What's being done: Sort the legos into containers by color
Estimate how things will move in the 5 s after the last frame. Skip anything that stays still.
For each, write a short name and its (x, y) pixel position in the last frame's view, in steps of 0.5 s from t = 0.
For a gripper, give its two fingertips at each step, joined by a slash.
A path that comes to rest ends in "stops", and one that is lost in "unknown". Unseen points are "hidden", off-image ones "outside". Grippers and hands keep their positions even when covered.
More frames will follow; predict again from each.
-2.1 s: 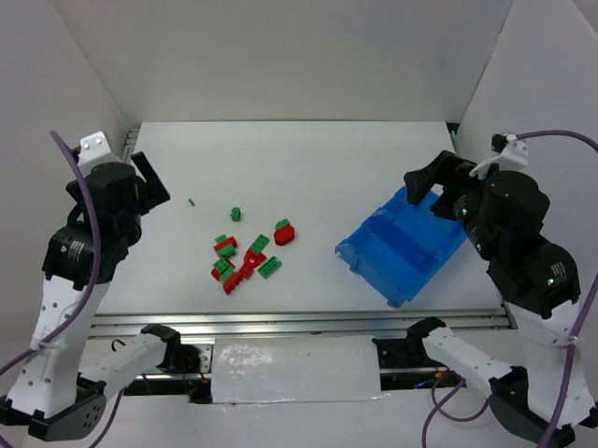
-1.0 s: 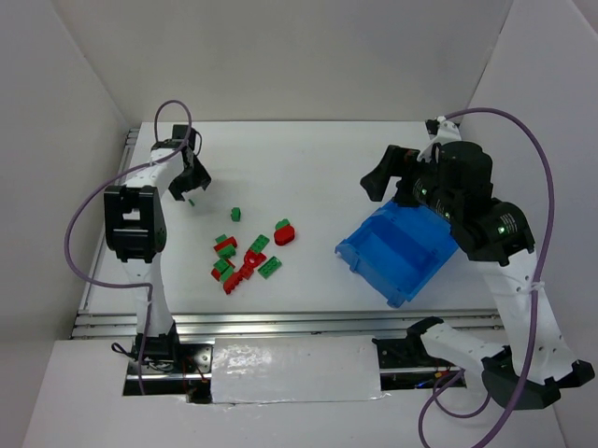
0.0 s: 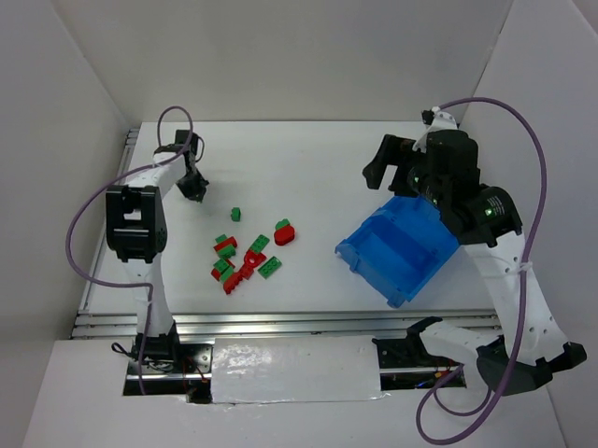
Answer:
tiny green lego piece: (199, 200) hidden hidden hidden (378, 250) stops
small green lego brick: (235, 214) hidden (235, 214) (235, 214) (235, 214) (236, 214) (240, 210) (244, 204) hidden hidden (363, 249)
robot's left gripper: (199, 199)/(202, 197) (358, 172)/(361, 173) (380, 230)/(383, 231) (358, 222)/(385, 232) (222, 186)/(250, 180) (223, 215)/(247, 213) (234, 212)/(242, 212) (305, 171)/(315, 172) (374, 233)/(386, 240) (344, 210)/(373, 222) (261, 210)/(292, 208)
robot's right gripper: (366, 168)/(401, 173) (424, 156)/(459, 177) (436, 164)/(471, 185) (424, 172)/(459, 191) (403, 179)/(438, 193) (396, 179)/(431, 192) (391, 179)/(425, 192) (414, 171)/(448, 191) (444, 170)/(477, 192) (418, 181)/(453, 199) (384, 186)/(418, 198)

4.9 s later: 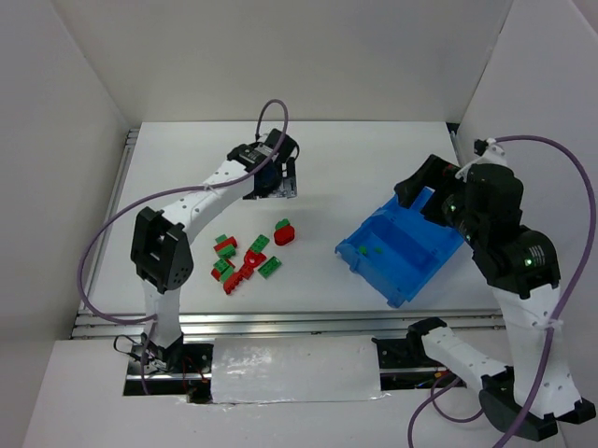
square green lego brick: (282, 224) (282, 224) hidden hidden hidden hidden hidden (306, 185) (302, 186) hidden hidden
rounded red lego brick: (284, 235) (284, 235) (283, 236) (287, 229) (305, 194) (317, 198) (317, 198) (364, 204) (422, 208) (441, 236) (442, 245)
robot's left gripper: (257, 198)/(289, 196) (264, 227)/(293, 223) (268, 233)/(289, 228) (275, 230)/(292, 225) (298, 188)/(314, 178) (310, 193)/(327, 183) (312, 192)/(328, 182) (294, 180)/(311, 171) (310, 196)/(329, 193) (353, 209)/(370, 213) (373, 246)/(400, 260)
robot's right gripper: (396, 183)/(430, 198) (371, 194)/(404, 203) (368, 198)/(401, 204) (358, 208)/(388, 213) (335, 210)/(356, 215) (311, 205)/(332, 209) (312, 196)/(322, 198) (339, 209)/(348, 210) (427, 207)/(436, 216) (434, 187)/(455, 215) (444, 169)/(467, 198)

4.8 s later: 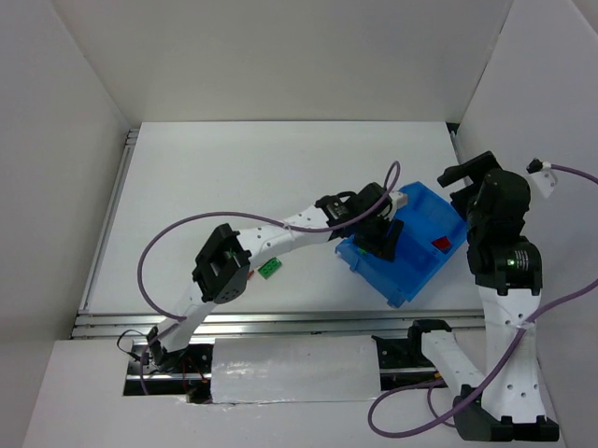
long green lego brick: hidden hidden (260, 244) (261, 242) (274, 230) (354, 208) (378, 240) (377, 247) stops
robot's left gripper: (375, 248)/(393, 257) (328, 205)/(359, 211) (247, 229)/(274, 240) (251, 240)/(275, 250) (264, 229)/(275, 233) (348, 189)/(360, 196) (387, 214)/(408, 228) (318, 212)/(344, 234) (267, 251)/(286, 267) (264, 262)/(283, 277) (264, 263)/(281, 276)
robot's right gripper: (450, 167)/(472, 198) (414, 178)/(440, 202) (390, 185)/(419, 202) (388, 189)/(417, 204) (389, 190)/(418, 204) (412, 183)/(441, 202) (434, 176)/(463, 198) (414, 183)/(445, 199) (392, 185)/(421, 196) stops

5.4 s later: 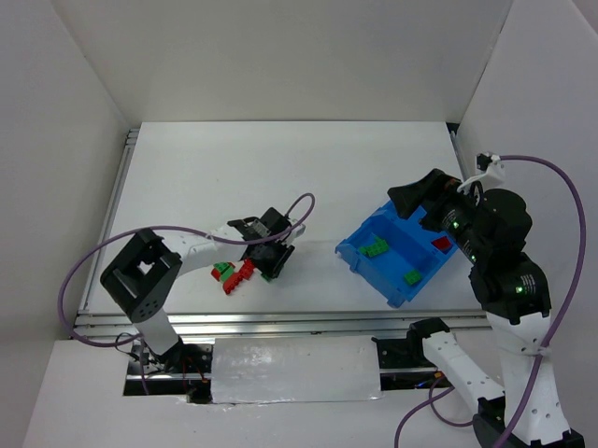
long green lego brick: (271, 272) (346, 222) (388, 228) (385, 268) stops
robot's left gripper: (268, 268)/(278, 275) (350, 205)/(360, 215) (382, 225)/(391, 234) (351, 212)/(377, 228) (258, 235)/(284, 246) (261, 248)/(281, 258) (270, 253)/(273, 255) (341, 168)/(344, 170) (412, 183)/(415, 184) (411, 185)/(434, 191) (409, 180)/(420, 183)
robot's right gripper: (389, 186)/(419, 196) (403, 171)/(434, 184) (405, 170)/(436, 184) (398, 172)/(429, 184) (380, 179)/(409, 188) (377, 178)/(406, 187) (380, 177)/(409, 187) (425, 195)/(451, 217) (434, 211)/(459, 233) (434, 220)/(460, 239) (426, 220)/(453, 238)

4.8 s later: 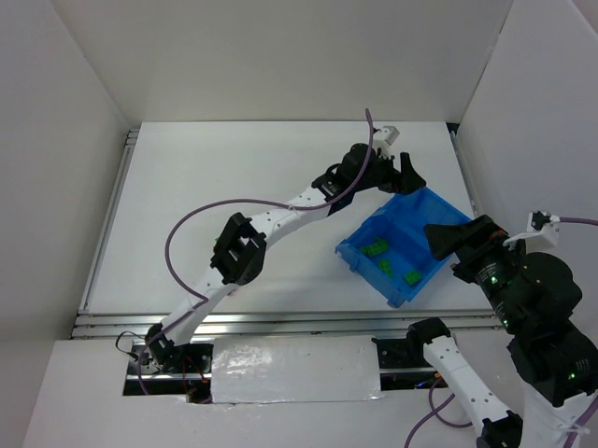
red arch lego piece: hidden hidden hidden (252, 259) (252, 259) (253, 258) (272, 246) (381, 206) (424, 211) (414, 214) (415, 220)
robot's left gripper: (404, 177)/(425, 183) (422, 194)/(433, 198) (312, 157)/(342, 156) (162, 214)/(194, 196) (152, 233)/(185, 215) (156, 235)/(190, 220) (163, 234)/(197, 220) (208, 237)/(241, 236) (234, 240)/(265, 246) (247, 251)/(274, 259) (237, 266)/(265, 273)
robot's right gripper: (426, 220)/(453, 238) (427, 223)/(453, 241) (395, 220)/(423, 234) (294, 245)/(321, 240) (245, 255)/(262, 243) (248, 259)/(258, 252) (264, 251)/(268, 249) (389, 181)/(395, 184) (425, 206)/(444, 219) (405, 192)/(433, 209) (395, 188)/(424, 204)

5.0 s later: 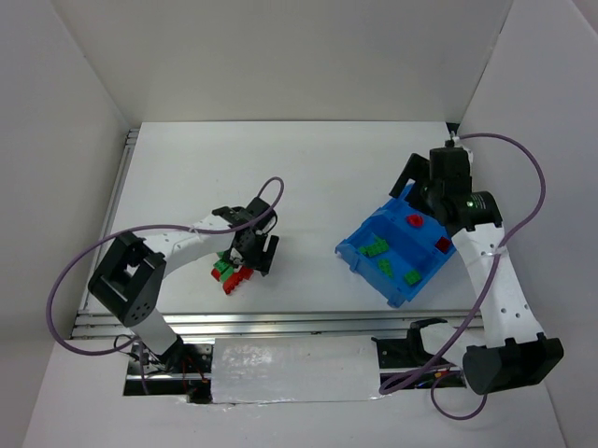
small red lego brick: (246, 272) (248, 273) hidden (403, 190) (420, 190) hidden (400, 211) hidden hidden hidden hidden
green-red-green lego stack: (225, 246) hidden (225, 246) hidden (225, 246) (225, 246) (225, 246) (225, 246) (225, 246) (226, 245) (237, 229)
robot's left gripper: (237, 266)/(265, 273) (241, 271)/(260, 275) (304, 221)/(316, 225) (388, 193)/(399, 196) (411, 192)/(434, 199) (376, 184)/(404, 192) (215, 204)/(249, 197) (205, 234)/(234, 221) (210, 235)/(231, 224) (213, 241)/(225, 235) (230, 221)/(241, 214)
robot's right gripper: (395, 188)/(424, 204) (394, 192)/(424, 207) (400, 186)/(431, 202) (442, 178)/(474, 201) (427, 187)/(459, 207) (411, 188)/(443, 205) (348, 205)/(379, 211) (316, 214)/(347, 216) (317, 223)/(348, 224) (317, 223)/(348, 224) (311, 217)/(341, 219)

